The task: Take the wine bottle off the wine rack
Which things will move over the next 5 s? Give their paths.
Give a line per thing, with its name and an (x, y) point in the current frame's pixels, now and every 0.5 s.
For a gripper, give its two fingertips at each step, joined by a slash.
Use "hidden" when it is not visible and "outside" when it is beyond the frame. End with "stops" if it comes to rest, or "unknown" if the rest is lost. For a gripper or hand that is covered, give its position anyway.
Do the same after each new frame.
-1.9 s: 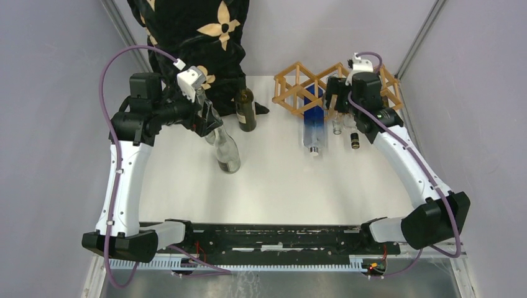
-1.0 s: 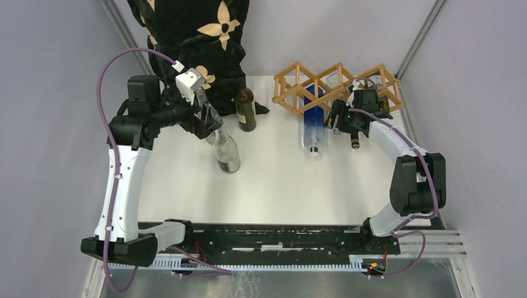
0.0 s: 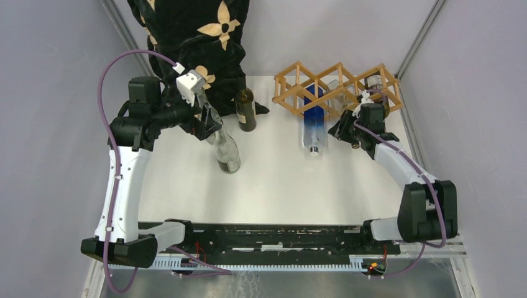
clear glass bottle: (337, 105) (340, 120) (337, 127) (313, 135) (295, 142) (292, 146) (293, 148) hidden (273, 139) (276, 148) (276, 150)
robot's left gripper: (203, 111)/(221, 125) (203, 110)/(221, 126) (225, 117)/(236, 141) (255, 122)/(253, 152) (281, 135)/(269, 160) (293, 144)/(277, 166) (293, 147)/(278, 167) (285, 147)/(277, 162) (277, 131)/(276, 149) (285, 145)/(284, 162) (286, 150)/(283, 167)
robot's right gripper: (331, 131)/(337, 134) (335, 146)/(341, 149) (332, 153)/(338, 155) (316, 164)/(321, 165) (303, 174)/(308, 174) (299, 180)/(303, 180) (294, 186)/(299, 185) (290, 180)/(302, 177) (300, 161)/(315, 149) (292, 147)/(307, 131) (283, 148)/(291, 127)

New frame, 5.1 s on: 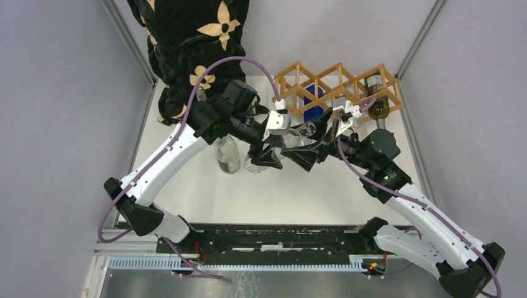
clear glass bottle: (276, 151) (280, 140) (278, 128) (273, 121) (268, 114) stops
robot's left gripper: (286, 150)/(283, 168) (278, 135)/(278, 160) (227, 102)/(245, 122) (215, 110)/(234, 130) (215, 112)/(234, 132) stops
robot's right gripper: (282, 149)/(290, 128) (279, 137)/(286, 126) (272, 120)/(284, 113) (265, 111)/(277, 104) (263, 106)/(275, 101) (261, 107)/(282, 99) (296, 94)/(321, 90) (369, 101)/(393, 111) (371, 114)/(393, 122) (369, 123)/(380, 128) (363, 131)/(372, 135)

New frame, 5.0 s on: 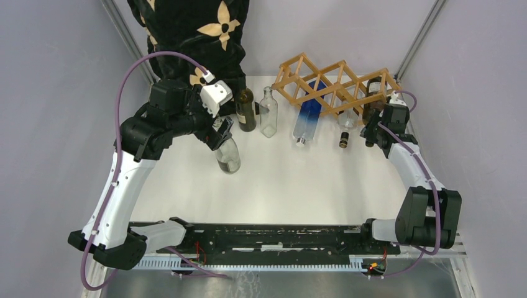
labelled olive-green wine bottle: (373, 107) (373, 105) (372, 105) (370, 115) (366, 130) (354, 137) (336, 134) (309, 139) (285, 151) (271, 158) (271, 158)
robot's left gripper: (213, 113)/(231, 135) (212, 114)/(230, 135) (212, 114)/(230, 135) (212, 113)/(230, 135) (214, 116)/(230, 140) (215, 114)/(229, 140) (219, 115)/(231, 143) (246, 122)/(245, 151) (266, 134)/(255, 159) (269, 139)/(257, 162) (266, 145)/(255, 165)
robot's right gripper: (363, 131)/(372, 135) (361, 118)/(379, 126) (364, 123)/(372, 127) (358, 138)/(365, 141) (352, 154)/(358, 158) (343, 161)/(348, 164) (334, 157)/(339, 160) (301, 165)/(306, 165) (283, 174)/(289, 172) (284, 183)/(290, 180) (284, 183)/(291, 179)

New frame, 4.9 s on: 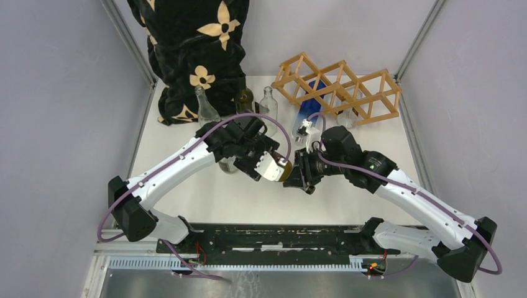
labelled olive-green wine bottle: (270, 159) (277, 154) (287, 122) (285, 126) (285, 132) (281, 138) (268, 138) (252, 132) stops
robot's left gripper: (266, 146)/(255, 165) (269, 142)/(263, 164) (278, 122)/(281, 144) (281, 127)/(284, 148) (278, 124)/(282, 148) (233, 93)/(249, 110) (213, 96)/(233, 108) stops
robot's right gripper: (284, 184)/(289, 181) (289, 160)/(305, 151) (297, 138)/(312, 130) (297, 107)/(315, 102) (294, 93)/(302, 91) (279, 111)/(286, 108) (256, 116)/(262, 112) (242, 106)/(248, 103) (238, 106)/(250, 99) (238, 94)/(260, 82) (292, 100)/(317, 100)

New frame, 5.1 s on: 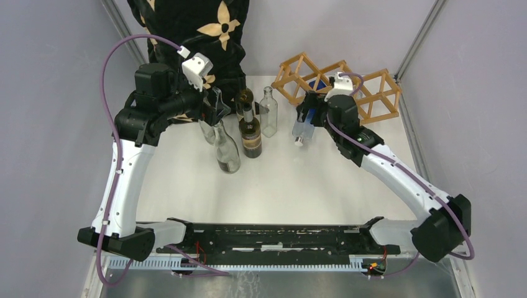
blue square bottle: (309, 112) (309, 112) (309, 112) (308, 115) (309, 125) (309, 143) (306, 170) (308, 182) (303, 184) (304, 182) (304, 179)
robot's left gripper: (209, 94)/(230, 109) (212, 96)/(232, 111) (214, 98)/(233, 114) (215, 100)/(233, 116) (215, 103)/(233, 119) (216, 107)/(230, 131) (250, 137)/(246, 166) (287, 157)/(272, 179) (299, 165)/(283, 185) (304, 166)/(291, 183) (301, 168)/(290, 184)
robot's right gripper: (298, 107)/(322, 109) (301, 124)/(322, 130) (297, 119)/(316, 127) (300, 121)/(311, 128) (299, 129)/(311, 136) (300, 155)/(312, 160) (301, 181)/(312, 183) (305, 194)/(316, 195) (303, 196)/(313, 196) (301, 195)/(311, 196) (300, 192)/(312, 189)

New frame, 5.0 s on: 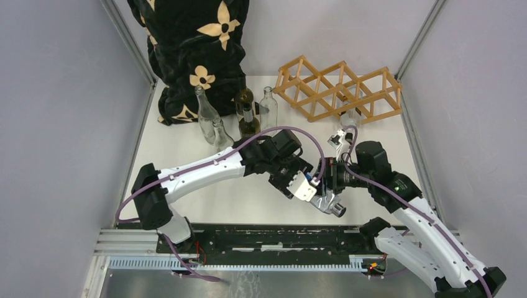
blue square bottle: (305, 178) (303, 173) (301, 169) (294, 151) (294, 112) (303, 124) (302, 127) (302, 123) (301, 118) (297, 118) (296, 113)
robot's left gripper: (300, 168)/(290, 184) (297, 164)/(292, 183) (295, 156)/(292, 177) (281, 151)/(282, 170) (290, 114)/(296, 130) (303, 132)/(301, 147) (303, 136)/(300, 151) (268, 108)/(283, 127) (230, 100)/(252, 118) (226, 104)/(248, 122) (228, 108)/(249, 127)
robot's right gripper: (300, 191)/(312, 187) (303, 170)/(315, 162) (307, 154)/(318, 145) (324, 141)/(335, 125) (327, 147)/(339, 128) (304, 134)/(318, 118) (293, 124)/(299, 113) (299, 122)/(314, 114) (293, 113)/(309, 107) (290, 111)/(306, 107) (288, 107)/(304, 104)

